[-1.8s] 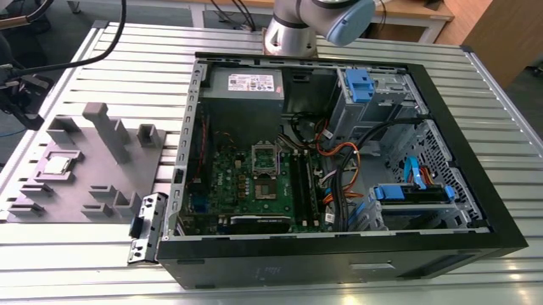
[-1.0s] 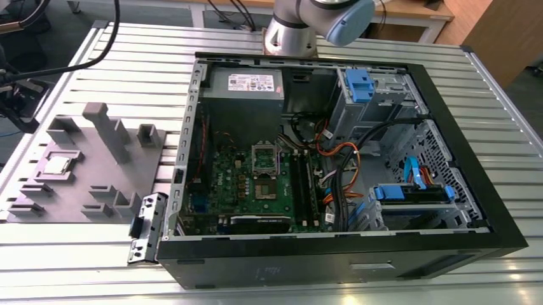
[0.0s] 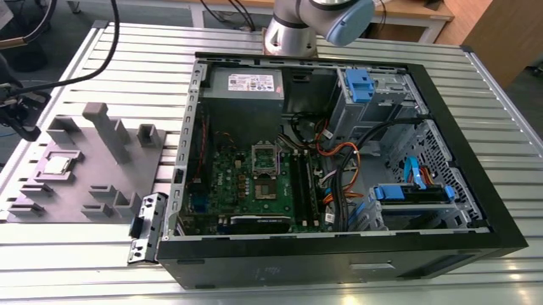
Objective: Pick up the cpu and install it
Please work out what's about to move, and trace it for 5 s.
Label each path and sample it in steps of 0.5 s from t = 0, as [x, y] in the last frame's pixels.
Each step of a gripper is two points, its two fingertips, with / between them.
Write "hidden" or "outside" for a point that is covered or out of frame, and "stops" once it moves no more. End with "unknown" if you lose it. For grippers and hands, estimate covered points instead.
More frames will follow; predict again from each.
gripper: [39, 146]/[39, 146] [42, 149]/[41, 149] [43, 150]/[42, 150] [44, 152]/[44, 152] [45, 152]/[44, 152] [45, 152]/[44, 152] [46, 153]/[45, 153] [46, 154]/[46, 154] [47, 155]/[46, 155] [47, 156]/[47, 156] [50, 159]/[49, 159]

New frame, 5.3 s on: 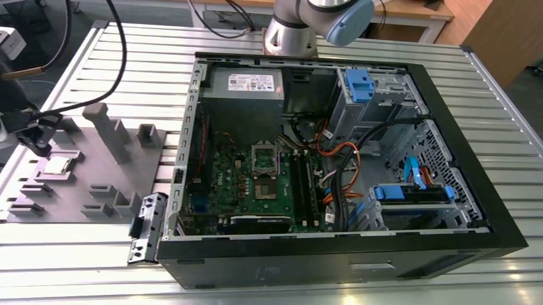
gripper: [51, 161]/[50, 161] [53, 164]/[53, 164] [54, 165]/[54, 165] [54, 165]/[54, 165] [54, 165]/[54, 165] [56, 167]/[55, 167] [57, 168]/[56, 168] [58, 169]/[58, 169] stops

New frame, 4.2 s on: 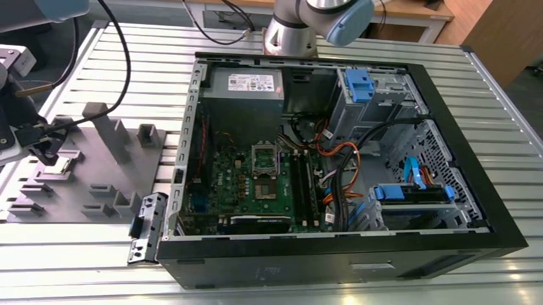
gripper: [59, 170]/[58, 170] [59, 170]/[59, 170] [60, 171]/[59, 171] [60, 171]/[59, 171] [63, 172]/[57, 171] [70, 171]/[49, 171] [74, 171]/[43, 170] [77, 172]/[44, 172] stops

